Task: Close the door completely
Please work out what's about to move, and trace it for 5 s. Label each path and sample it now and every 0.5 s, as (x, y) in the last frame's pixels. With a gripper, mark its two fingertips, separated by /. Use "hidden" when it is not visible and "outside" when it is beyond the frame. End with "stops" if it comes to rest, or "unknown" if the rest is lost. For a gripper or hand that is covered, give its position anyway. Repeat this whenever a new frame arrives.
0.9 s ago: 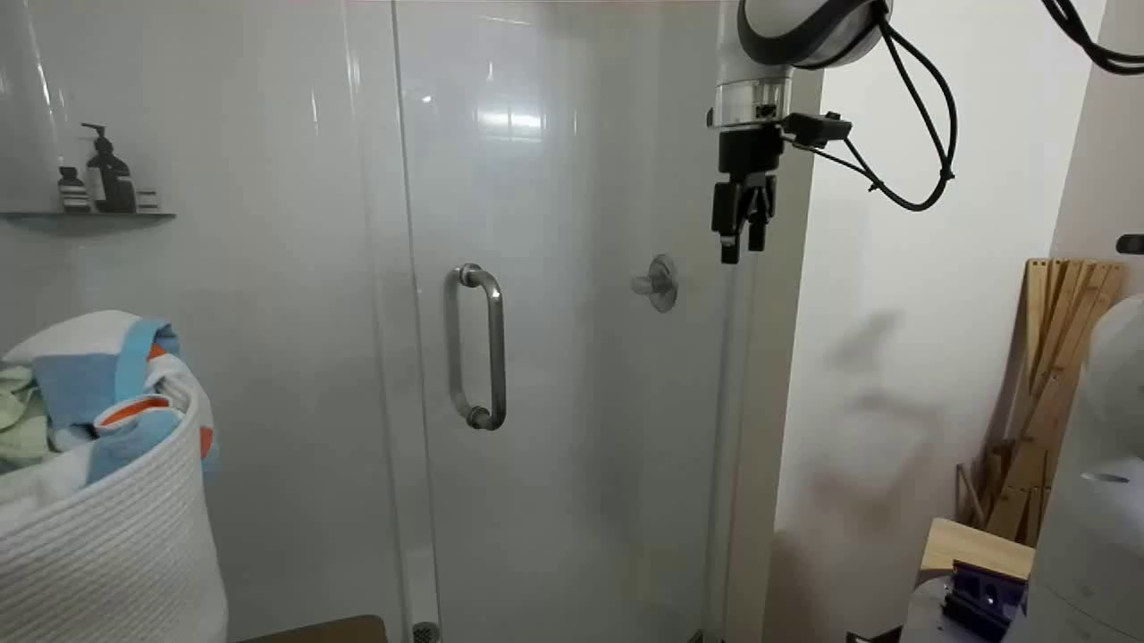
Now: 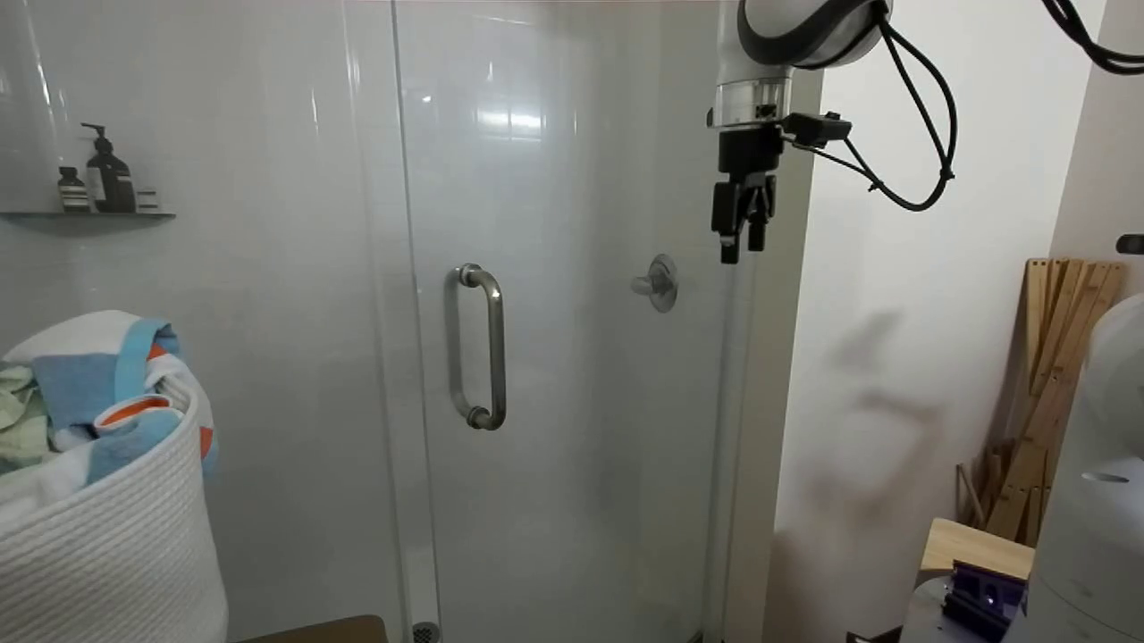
glass shower door: (572, 321) (572, 321) (572, 321) (572, 321) (570, 321) (569, 321) (564, 321) (559, 319) (553, 318) stops
black robot gripper: (729, 263)/(756, 250) (665, 270)/(697, 258) (600, 278)/(639, 265) (550, 277)/(593, 265) (544, 276)/(589, 262) (543, 277)/(588, 264) (542, 274)/(583, 261) (541, 270)/(576, 257) (540, 267)/(569, 252) (535, 279)/(560, 262) (522, 293)/(558, 279)

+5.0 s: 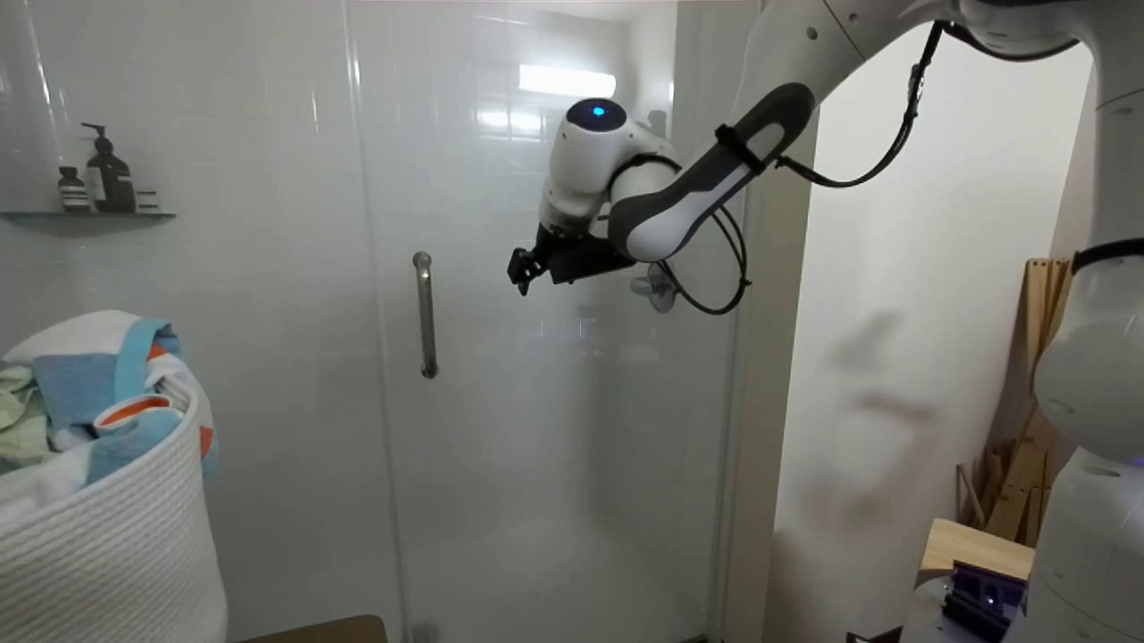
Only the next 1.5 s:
black robot gripper: (522, 293)/(558, 279) (530, 341)/(576, 320) (590, 295)/(631, 264) (601, 211)/(643, 189)

